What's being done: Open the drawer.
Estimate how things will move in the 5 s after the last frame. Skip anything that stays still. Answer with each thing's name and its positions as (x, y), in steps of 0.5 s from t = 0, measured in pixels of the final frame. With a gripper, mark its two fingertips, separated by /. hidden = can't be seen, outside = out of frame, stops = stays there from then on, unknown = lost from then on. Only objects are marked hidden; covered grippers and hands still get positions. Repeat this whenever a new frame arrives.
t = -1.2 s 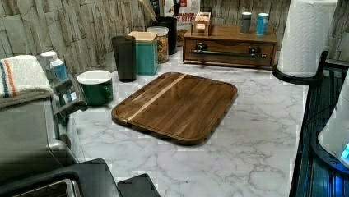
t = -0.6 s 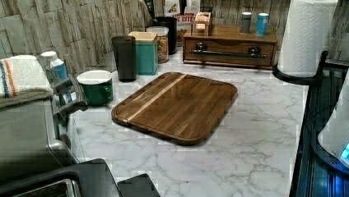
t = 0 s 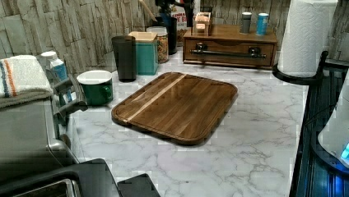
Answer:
black robot gripper: (173, 35)/(170, 29) (193, 45)/(191, 39) (209, 45)/(210, 40) (216, 45)/(218, 41) (216, 46)/(218, 42) (215, 52)/(216, 47) (214, 58)/(215, 53) (216, 59)/(217, 54) (218, 60)/(219, 56) (220, 63)/(221, 57) (214, 65)/(215, 59)

